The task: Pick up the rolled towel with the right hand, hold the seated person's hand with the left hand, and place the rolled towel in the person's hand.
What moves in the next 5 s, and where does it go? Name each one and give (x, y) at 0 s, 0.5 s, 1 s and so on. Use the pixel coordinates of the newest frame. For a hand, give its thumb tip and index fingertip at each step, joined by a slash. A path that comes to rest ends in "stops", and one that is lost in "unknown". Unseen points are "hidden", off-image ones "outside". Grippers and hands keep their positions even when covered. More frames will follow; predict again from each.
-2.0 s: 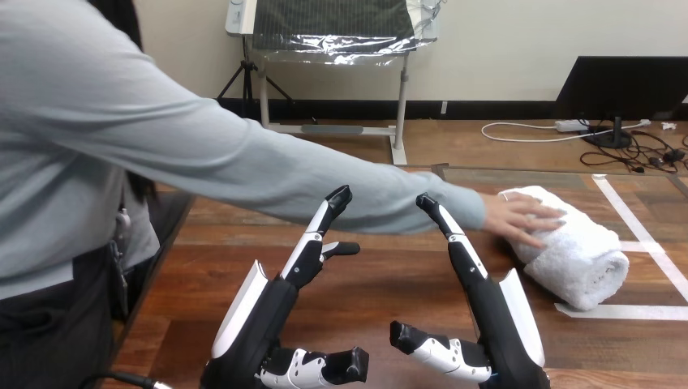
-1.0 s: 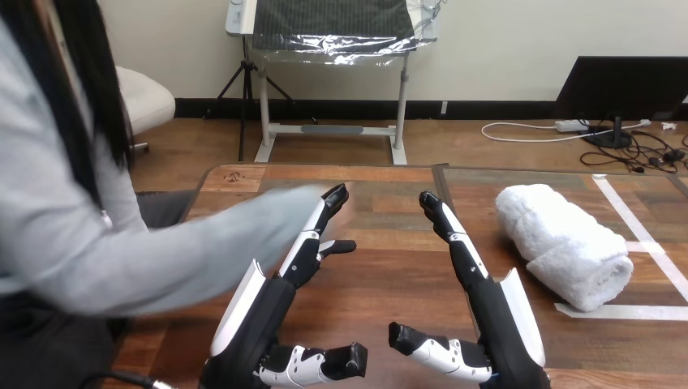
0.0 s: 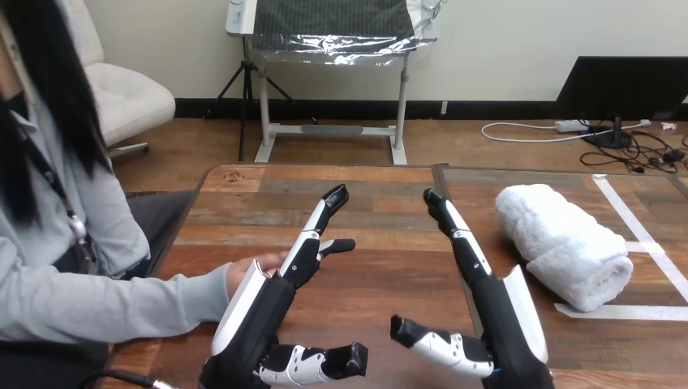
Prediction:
right robot hand: (393, 326)/(428, 192) (419, 292)/(464, 174) (455, 251)/(510, 137) (489, 208)/(556, 97) (513, 178)/(578, 77) (527, 158)/(592, 71) (537, 145)/(604, 71) (542, 149)/(611, 89) (541, 172)/(607, 130) (540, 192)/(603, 160) (538, 213)/(600, 184)
person's hand: (290, 254)/(298, 263) (289, 257)/(292, 269) (288, 259)/(289, 271) stops

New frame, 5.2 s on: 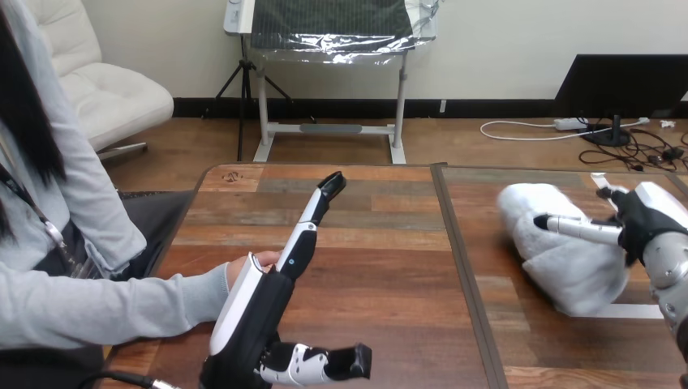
rolled white towel: (563, 248) (557, 250) (551, 253) (543, 255) (534, 257) (527, 257) (524, 255) (508, 249) (490, 237) (474, 210) (469, 194)
left robot hand: (368, 361)/(341, 174) (363, 370)/(337, 174) (359, 379)/(333, 174) (356, 384)/(329, 175) (354, 386)/(327, 175) (354, 386)/(327, 175) (358, 387)/(335, 180) (361, 385)/(342, 187) (364, 380)/(347, 194) (372, 372)/(346, 196) (384, 364)/(345, 205)
right robot hand: (536, 221)/(599, 191) (525, 237)/(590, 205) (514, 254)/(581, 218) (510, 267)/(570, 223) (512, 275)/(559, 221) (511, 277)/(555, 221) (510, 275)/(556, 220) (493, 270)/(541, 217) (472, 260)/(522, 208) (455, 239)/(504, 186) (448, 227)/(499, 171)

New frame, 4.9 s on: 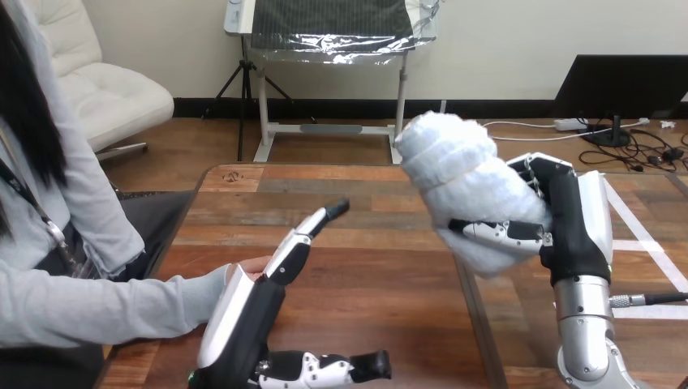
rolled white towel: (471, 192) (461, 202) (450, 212) (442, 213) (434, 215) (435, 218) (435, 225) (435, 227) (431, 228) (427, 231) (422, 230)
left robot hand: (387, 364)/(347, 203) (374, 364)/(336, 214) (360, 364)/(325, 226) (324, 361)/(295, 228) (287, 357)/(264, 231) (265, 348)/(248, 222) (250, 337)/(236, 211) (241, 323)/(227, 202) (234, 321)/(223, 211) (228, 329)/(221, 225) (230, 328)/(228, 235)
right robot hand: (450, 225)/(501, 169) (439, 236)/(491, 178) (428, 247)/(480, 187) (420, 250)/(472, 189) (413, 253)/(463, 190) (413, 257)/(463, 193) (413, 263)/(462, 200) (411, 266)/(461, 202) (408, 268)/(457, 202) (404, 273)/(453, 204) (400, 276)/(449, 203)
person's hand: (291, 257)/(285, 271) (292, 257)/(285, 271) (292, 257)/(285, 271) (293, 256)/(285, 271) (295, 256)/(286, 272) (294, 256)/(286, 272) (294, 257)/(285, 273) (294, 257)/(285, 273) (297, 260)/(288, 274) (301, 268)/(290, 279) (301, 276)/(291, 285)

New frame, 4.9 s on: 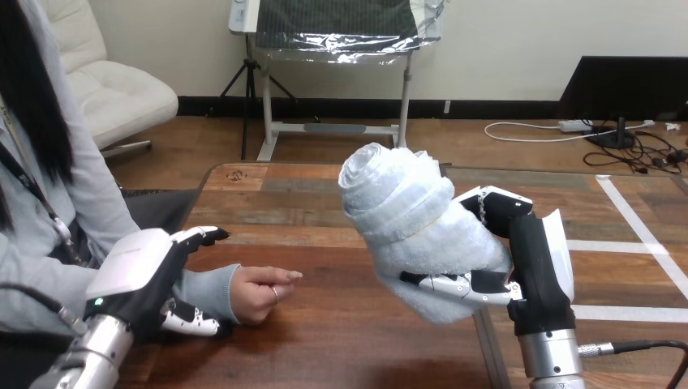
rolled white towel: (423, 231) (418, 227) (424, 225) (425, 226) (425, 227) (423, 227) (427, 225) (429, 220) (427, 221) (418, 227) (398, 242)
left robot hand: (230, 329)/(228, 234) (231, 322)/(229, 236) (231, 318)/(229, 236) (230, 316)/(228, 246) (230, 314)/(227, 254) (232, 313)/(226, 256) (233, 314)/(224, 257) (233, 316)/(224, 258) (230, 322)/(224, 262) (229, 331)/(228, 268) (230, 339)/(234, 274)
right robot hand: (401, 276)/(449, 204) (397, 274)/(447, 199) (402, 273)/(456, 194) (401, 275)/(458, 196) (401, 276)/(459, 198) (399, 276)/(458, 196) (403, 274)/(461, 195) (405, 269)/(465, 193) (402, 268)/(461, 194) (394, 271)/(450, 201) (378, 284)/(428, 216)
person's hand: (301, 275)/(291, 285) (302, 277)/(291, 287) (304, 287)/(292, 292) (305, 295)/(294, 299) (306, 299)/(295, 303) (312, 289)/(298, 296) (317, 281)/(302, 290) (320, 273)/(307, 283) (320, 279)/(308, 288) (318, 297)/(314, 306) (311, 306)/(324, 327)

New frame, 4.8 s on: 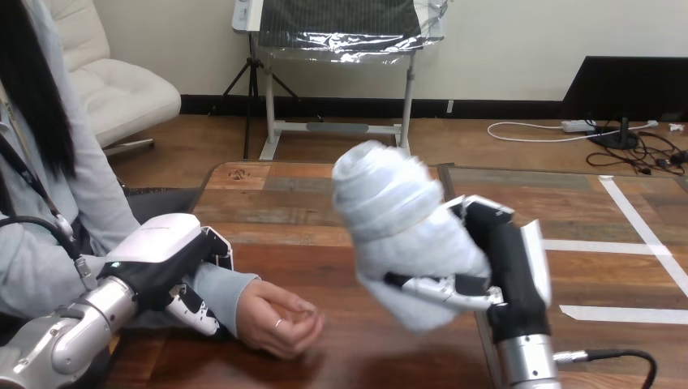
rolled white towel: (407, 234) (384, 255) (364, 272) (352, 279) stops
left robot hand: (228, 336)/(231, 272) (233, 343)/(237, 278) (245, 337)/(250, 270) (258, 326)/(261, 243) (263, 324)/(260, 237) (267, 325)/(258, 236) (271, 325)/(260, 233) (275, 325)/(263, 230) (278, 325)/(265, 227) (283, 326)/(269, 225) (287, 327)/(272, 224)
right robot hand: (386, 278)/(437, 210) (365, 294)/(413, 226) (348, 309)/(390, 239) (334, 318)/(376, 244) (330, 320)/(372, 245) (328, 320)/(370, 247) (329, 321)/(371, 248) (331, 321)/(373, 249) (332, 321)/(374, 249) (332, 319)/(370, 248) (332, 317)/(365, 246)
person's hand: (316, 308)/(323, 320) (303, 303)/(327, 338) (275, 271)/(330, 325) (266, 231)/(335, 276) (263, 213)/(327, 252) (262, 205)/(323, 238) (267, 206)/(325, 233) (274, 209)/(328, 230) (281, 212)/(331, 228) (286, 213)/(331, 227) (291, 214)/(330, 226)

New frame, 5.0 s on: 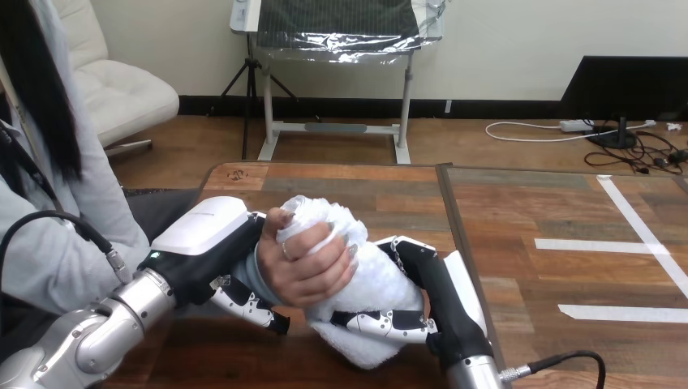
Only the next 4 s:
left robot hand: (287, 327)/(272, 224) (290, 325)/(276, 219) (293, 325)/(280, 215) (299, 326)/(285, 207) (304, 327)/(290, 200) (307, 327)/(292, 199) (323, 328)/(312, 185) (335, 337)/(320, 184) (347, 347)/(328, 184)
right robot hand: (332, 317)/(365, 246) (329, 314)/(360, 234) (327, 310)/(357, 224) (333, 302)/(362, 221) (339, 294)/(367, 218) (344, 296)/(368, 220) (350, 305)/(374, 228) (361, 313)/(382, 238) (371, 320)/(389, 248)
person's hand: (291, 214)/(330, 226) (294, 214)/(334, 221) (296, 215)/(337, 217) (296, 215)/(337, 217) (296, 215)/(338, 217) (294, 219)/(338, 220) (304, 235)/(347, 234) (315, 234)/(357, 239) (326, 233)/(368, 243)

